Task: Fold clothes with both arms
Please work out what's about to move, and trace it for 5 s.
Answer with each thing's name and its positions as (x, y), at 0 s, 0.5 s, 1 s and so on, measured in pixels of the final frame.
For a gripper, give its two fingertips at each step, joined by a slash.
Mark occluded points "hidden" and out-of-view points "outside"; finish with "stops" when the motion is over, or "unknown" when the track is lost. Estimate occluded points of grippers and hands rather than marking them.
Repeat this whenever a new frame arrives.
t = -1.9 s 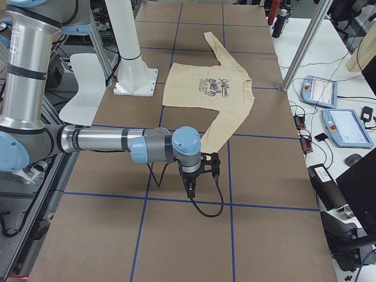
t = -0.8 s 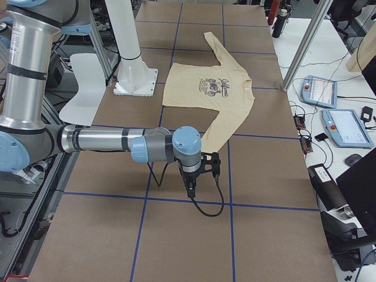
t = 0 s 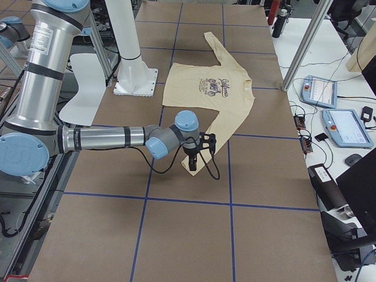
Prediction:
robot's right gripper: (196, 152)/(195, 169) (193, 154)/(192, 170) (197, 161)/(196, 172) (197, 167)/(196, 175) (195, 170)/(195, 177) (195, 171)/(194, 178) (194, 171)/(194, 177) (194, 171)/(194, 172) (200, 155)/(200, 155) (218, 119)/(218, 119) (225, 79)/(225, 79)

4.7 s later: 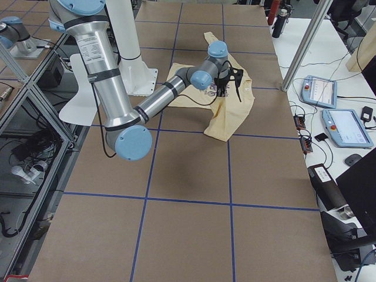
robot's left gripper: outside outside outside outside outside outside outside (216, 2)/(210, 6) (213, 14)/(209, 20) (210, 24)/(206, 29) (207, 30)/(203, 35)
robot's right gripper: (223, 99)/(223, 99) (229, 63)/(229, 63) (234, 44)/(234, 44) (233, 42)/(233, 42) (236, 32)/(233, 38) (240, 33)/(235, 43) (235, 56)/(232, 67) (228, 86)/(229, 99) (220, 119)/(223, 134) (211, 136)/(214, 153) (210, 137)/(213, 155)

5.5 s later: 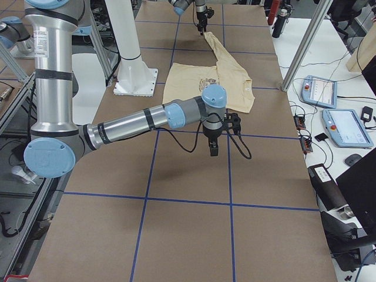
robot's left gripper: (205, 32)/(202, 36) (206, 32)/(203, 35) (205, 32)/(203, 36) (205, 33)/(203, 36) (205, 33)/(203, 35) (205, 33)/(203, 36) (204, 34)/(203, 35) (204, 34)/(204, 34) (209, 33)/(209, 33) (219, 32)/(219, 32) (222, 44)/(222, 44)

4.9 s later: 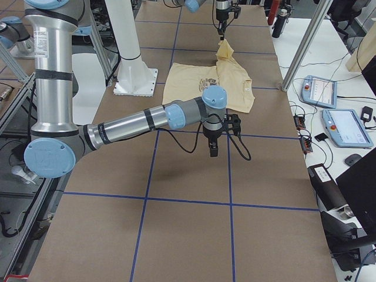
robot's left gripper: (222, 39)/(222, 39) (220, 63)/(220, 63) (216, 83)/(216, 84) (214, 87)/(214, 91) (210, 75)/(207, 81) (200, 59)/(197, 64) (193, 50)/(190, 55) (182, 56)/(180, 61) (178, 62)/(177, 64) (176, 63)/(175, 65) (175, 64)/(174, 66)
robot's right gripper: (210, 138)/(213, 155) (210, 138)/(213, 155) (210, 137)/(213, 154) (211, 136)/(213, 153) (213, 117)/(212, 133) (199, 97)/(196, 111) (182, 92)/(177, 104) (176, 86)/(171, 97) stops

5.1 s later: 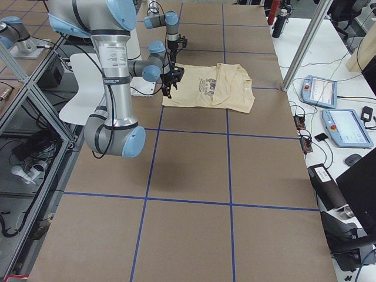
pale yellow long-sleeve printed shirt: (210, 88) (210, 88) (210, 88) (210, 88) (210, 88) (210, 88) (210, 87) (210, 86) (207, 85) (204, 83) (202, 82)
robot's left gripper: (175, 64)/(174, 66) (174, 64)/(174, 66) (173, 65)/(173, 66) (173, 65)/(173, 66) (173, 65)/(173, 65) (172, 65)/(172, 65) (172, 65)/(172, 65) (171, 63)/(171, 63) (162, 44)/(162, 44) (167, 40)/(167, 40) (191, 46)/(191, 46)
robot's right gripper: (175, 87)/(170, 98) (175, 88)/(170, 98) (175, 89)/(170, 100) (170, 93)/(166, 103) (164, 101)/(162, 105) (163, 104)/(161, 107) (162, 105)/(162, 105) (165, 97)/(165, 97) (164, 78)/(164, 78) (164, 73)/(164, 73) (189, 76)/(189, 76)

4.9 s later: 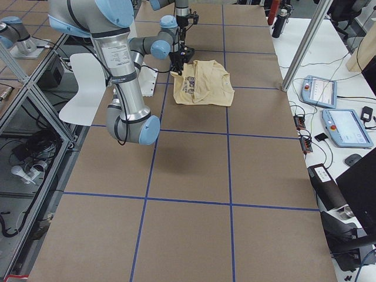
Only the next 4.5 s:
pale yellow long-sleeve printed shirt: (201, 82) (204, 83) (207, 83) stops
robot's left gripper: (186, 46)/(186, 47) (199, 43)/(199, 43) (208, 46)/(208, 46) (217, 58)/(217, 58) (220, 59)/(220, 60) (212, 50)/(209, 55) (195, 56)/(192, 61) (189, 61)/(186, 65) (187, 64)/(186, 65) (187, 64)/(185, 66)
robot's right gripper: (183, 76)/(183, 76) (204, 73)/(204, 73) (220, 78)/(220, 78) (226, 93)/(226, 93) (228, 94)/(226, 97) (231, 89)/(226, 99) stops

